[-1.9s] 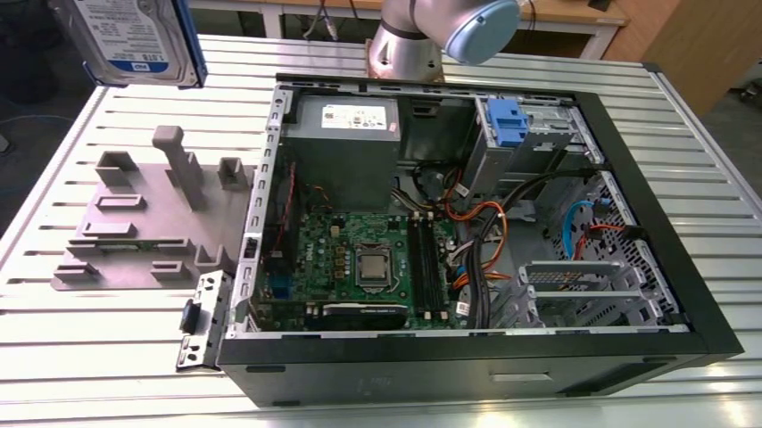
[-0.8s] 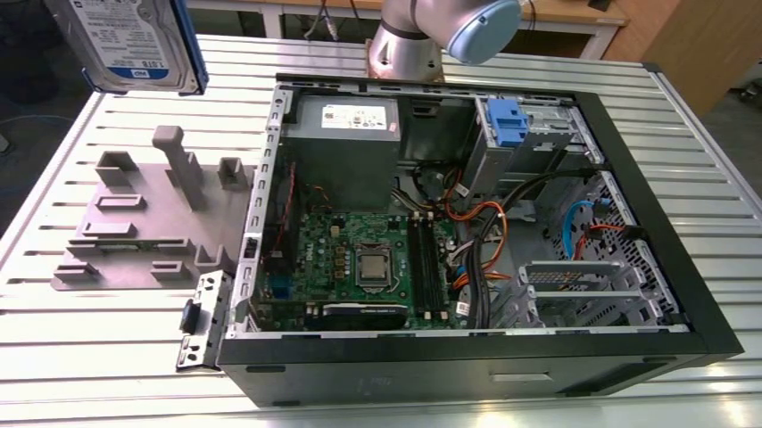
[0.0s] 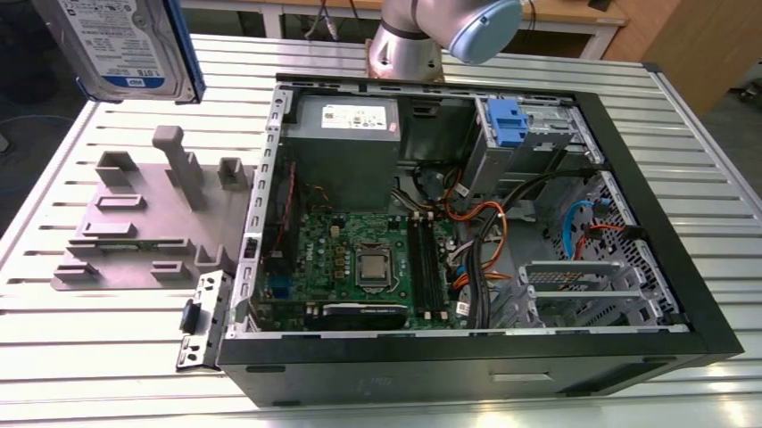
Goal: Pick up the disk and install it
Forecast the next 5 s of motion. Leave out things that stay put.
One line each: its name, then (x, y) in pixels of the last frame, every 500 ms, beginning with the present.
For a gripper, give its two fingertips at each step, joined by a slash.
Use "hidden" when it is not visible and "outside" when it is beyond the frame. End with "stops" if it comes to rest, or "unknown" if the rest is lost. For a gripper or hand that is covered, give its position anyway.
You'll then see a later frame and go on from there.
hard disk in blue caddy: (120, 31) (118, 34) (123, 35) (130, 36) (138, 36) (145, 36) (150, 36) (155, 37) (159, 37) (163, 37) (167, 38)

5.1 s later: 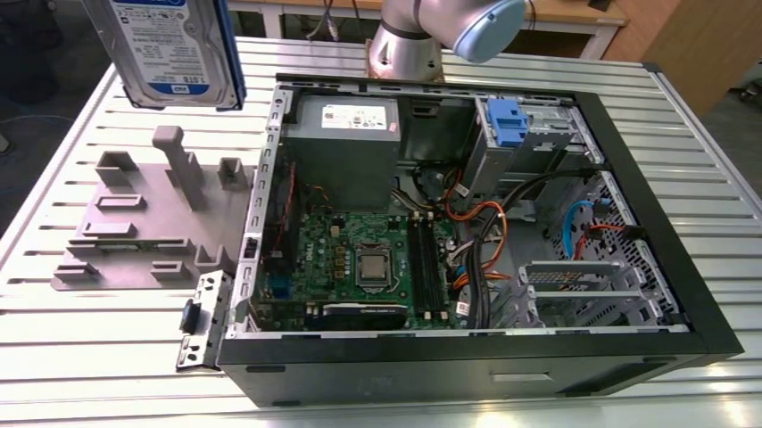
hard disk in blue caddy: (168, 38) (171, 38) (175, 38) (179, 38) (182, 38) (185, 38) (189, 38) (193, 38) (197, 39) (200, 39) (204, 39)

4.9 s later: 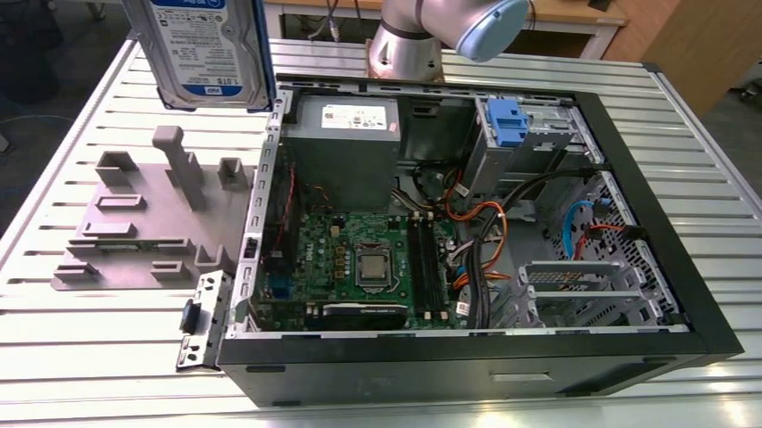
hard disk in blue caddy: (204, 39) (207, 39) (211, 39) (214, 39) (217, 39) (219, 39) (220, 40) (220, 40) (221, 41) (223, 42) (230, 45)
gripper: outside outside outside outside outside outside outside outside outside outside outside/(159, 5)

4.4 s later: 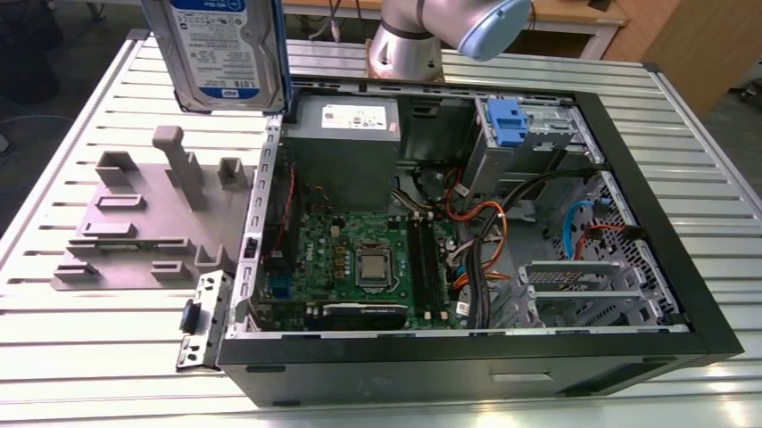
hard disk in blue caddy: (221, 42) (229, 44) (236, 47) (243, 50) (251, 52) (259, 53) (269, 53) (278, 53) (285, 53) stops
gripper: outside outside/(159, 4) outside/(166, 6) outside/(181, 7) outside/(195, 8) outside/(207, 9) outside/(218, 10) outside/(230, 11) outside/(237, 11) stops

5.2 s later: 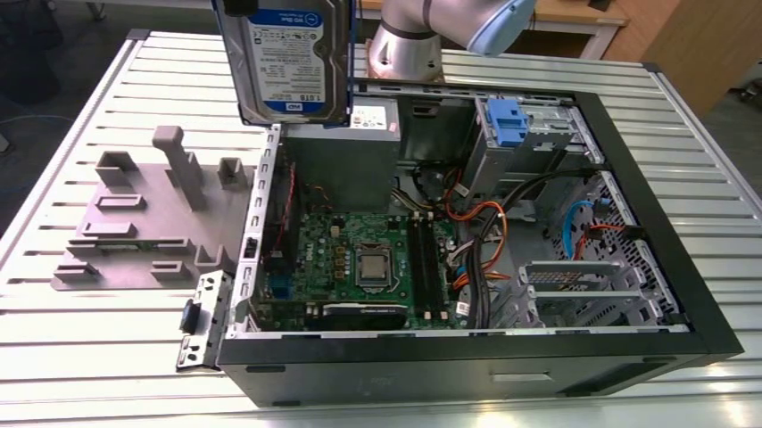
hard disk in blue caddy: (290, 55) (291, 55) (291, 55) (292, 55) (292, 55) (292, 55) (292, 55) (292, 56) (293, 61) (302, 62) (314, 63)
gripper: outside/(243, 12) outside/(243, 11) outside/(243, 12) outside/(243, 12) outside/(243, 12) outside/(244, 12) outside/(245, 12) outside/(244, 13) (249, 3)/(243, 19) (261, 5)/(256, 21) (275, 6)/(271, 22)

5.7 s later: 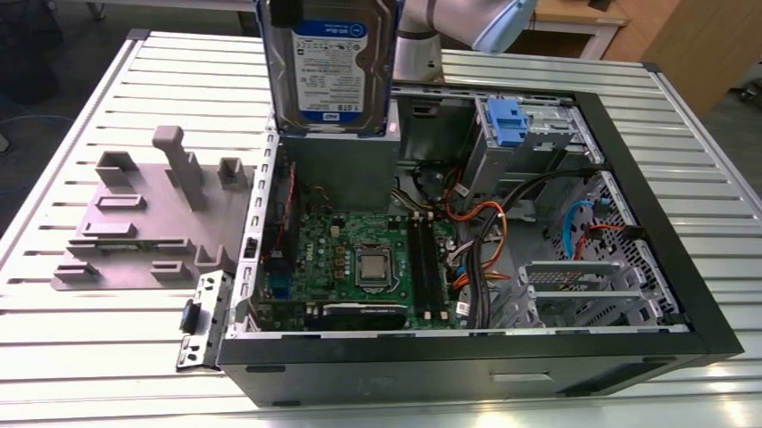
hard disk in blue caddy: (331, 63) (337, 64) (341, 64) (341, 64) (341, 64) (345, 64) (352, 64) (358, 65) stops
gripper: (291, 7)/(288, 23) (300, 7)/(297, 23) (300, 7)/(298, 23) (301, 7)/(298, 24) (301, 7)/(298, 23) (303, 8)/(301, 24) (314, 9)/(312, 25) (319, 9)/(318, 25) stops

